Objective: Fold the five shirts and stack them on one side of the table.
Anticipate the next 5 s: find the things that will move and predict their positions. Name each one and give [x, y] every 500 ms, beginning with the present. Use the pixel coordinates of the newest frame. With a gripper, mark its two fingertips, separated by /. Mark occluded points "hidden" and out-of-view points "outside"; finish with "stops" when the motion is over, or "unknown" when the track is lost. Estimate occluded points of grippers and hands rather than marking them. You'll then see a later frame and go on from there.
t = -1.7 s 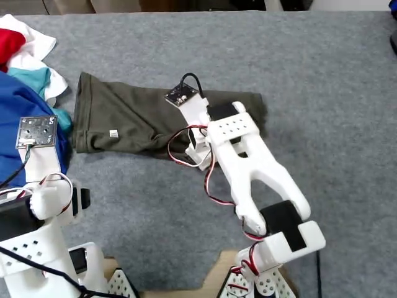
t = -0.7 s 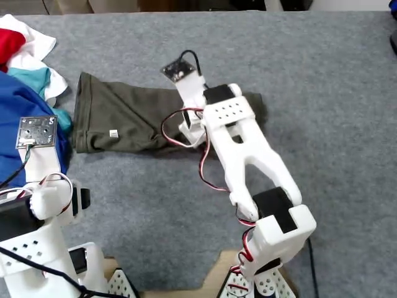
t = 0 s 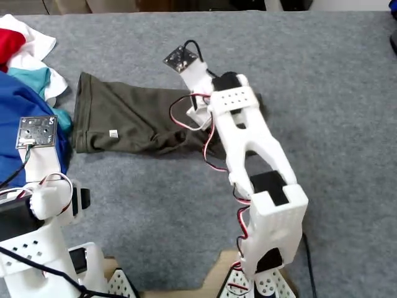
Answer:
left gripper: [76, 202]/[86, 200] [76, 202]/[86, 200] [75, 199]/[86, 196] [75, 196]/[86, 193] [75, 193]/[86, 190] [73, 186]/[85, 182] [67, 159]/[83, 153] [69, 123]/[86, 117] [79, 115]/[100, 110] [79, 118]/[95, 116] [86, 115]/[97, 113]
right gripper: [205, 130]/[212, 128] [226, 125]/[232, 123] [236, 136]/[243, 134] [221, 135]/[227, 133] [205, 133]/[211, 131] [208, 126]/[215, 124] [247, 102]/[254, 101] [284, 114]/[292, 115] [287, 119]/[295, 120] [288, 115]/[296, 117] [295, 108]/[302, 110]

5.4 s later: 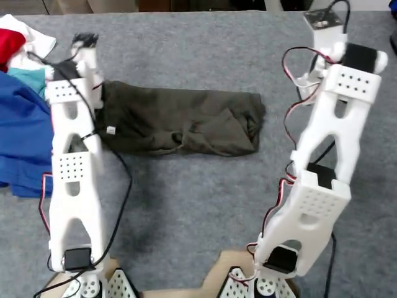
olive green shirt: [172, 120] [198, 121] [211, 122] [217, 121] [219, 122] [220, 122] stops
left gripper: [93, 112]/[99, 111] [163, 113]/[168, 113] [212, 112]/[218, 113] [241, 122]/[248, 122] [250, 118]/[266, 110] [215, 98]/[233, 89] [176, 98]/[188, 94] [139, 118]/[149, 116] [156, 123]/[165, 122] [181, 126]/[188, 124] [185, 120]/[192, 119]
right gripper: [300, 102]/[308, 104] [321, 117]/[328, 119] [336, 113]/[344, 116] [339, 113]/[346, 116] [339, 114]/[346, 116] [327, 114]/[335, 116] [287, 100]/[295, 102] [268, 140]/[276, 142] [255, 146]/[262, 148] [243, 145]/[251, 147] [244, 142]/[252, 144]

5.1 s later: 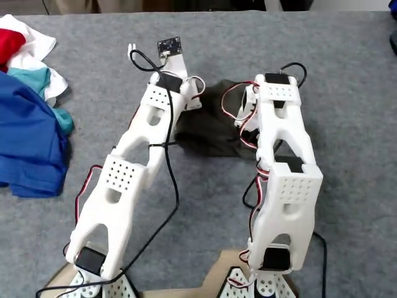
left gripper: [185, 119]/[193, 118] [174, 123]/[181, 123] [202, 122]/[210, 122] [189, 156]/[197, 156] [180, 154]/[187, 155] [188, 128]/[195, 128] [178, 149]/[186, 150] [166, 144]/[174, 144] [173, 132]/[180, 132] [179, 121]/[187, 120] [184, 117]/[191, 116]
right gripper: [244, 142]/[252, 144] [246, 140]/[254, 142] [255, 128]/[262, 130] [246, 104]/[253, 106] [239, 104]/[246, 107] [239, 104]/[246, 107] [239, 104]/[246, 107] [240, 107]/[247, 109] [244, 120]/[251, 122] [248, 133]/[256, 135] [254, 140]/[261, 142]

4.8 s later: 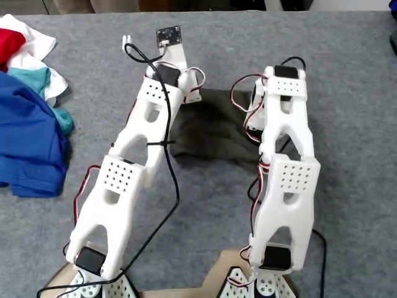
olive green shirt: [221, 124] [223, 124] [223, 124] [223, 124] [223, 124] [223, 124] [223, 124] [225, 122] [257, 128] [328, 147] [385, 197]
left gripper: [183, 114]/[190, 112] [180, 117]/[187, 116] [180, 108]/[188, 107] [151, 98]/[161, 96] [99, 123]/[109, 120] [79, 143]/[89, 140] [79, 144]/[89, 141] [79, 144]/[89, 141] [71, 146]/[80, 142] [63, 148]/[71, 144] [63, 148]/[71, 143]
right gripper: [251, 141]/[258, 143] [256, 137]/[264, 138] [260, 111]/[267, 114] [257, 122]/[265, 127] [248, 149]/[259, 158] [234, 150]/[250, 168] [229, 148]/[244, 167] [235, 151]/[243, 160] [273, 150]/[277, 155] [343, 157]/[346, 162] outside

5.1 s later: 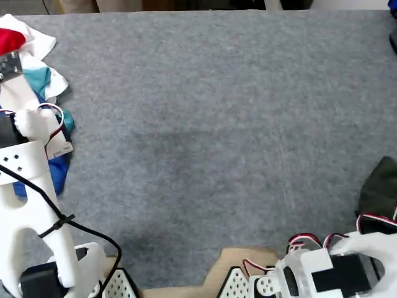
olive green shirt: [394, 208] [385, 227] [381, 231] [380, 233] stops
left gripper: [63, 148]/[71, 143] [63, 148]/[71, 143] [63, 148]/[71, 143] [63, 148]/[71, 143] [63, 148]/[71, 143] [63, 138]/[71, 133] [93, 166]/[101, 165] [105, 186]/[112, 185] [103, 207]/[110, 206] [104, 187]/[112, 187] [110, 159]/[119, 158]
right gripper: outside outside outside outside [334, 178]/[344, 189] [266, 125]/[275, 131] [238, 131]/[246, 133] [227, 154]/[234, 153] [224, 169]/[232, 168] [218, 138]/[226, 138] [225, 122]/[233, 122]

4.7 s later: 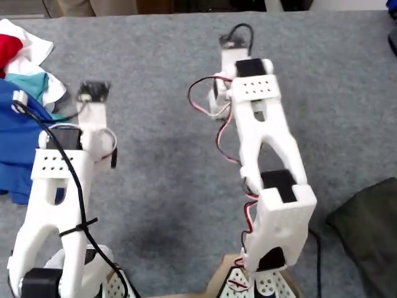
olive green shirt: [381, 236] [381, 236] [383, 241] [384, 245] stops
blue shirt: [17, 143] [17, 143] [18, 145] [19, 147] [19, 147] [19, 147] [19, 147] [19, 148] [39, 150] [86, 155] [127, 162]
left gripper: [105, 168]/[114, 167] [114, 153]/[122, 151] [112, 151]/[121, 149] [74, 150]/[83, 145] [12, 152]/[22, 140] outside outside [5, 148]/[10, 143] [42, 137]/[47, 134] [133, 153]/[140, 153] [209, 167]/[218, 168]
right gripper: [215, 117]/[223, 117] [232, 125]/[239, 125] [238, 148]/[245, 148] [226, 138]/[233, 137] [200, 100]/[207, 97] [157, 115]/[164, 111] [147, 122]/[154, 118] [147, 124]/[154, 120] [178, 112]/[185, 109] [239, 96]/[246, 96] [288, 82]/[296, 83]

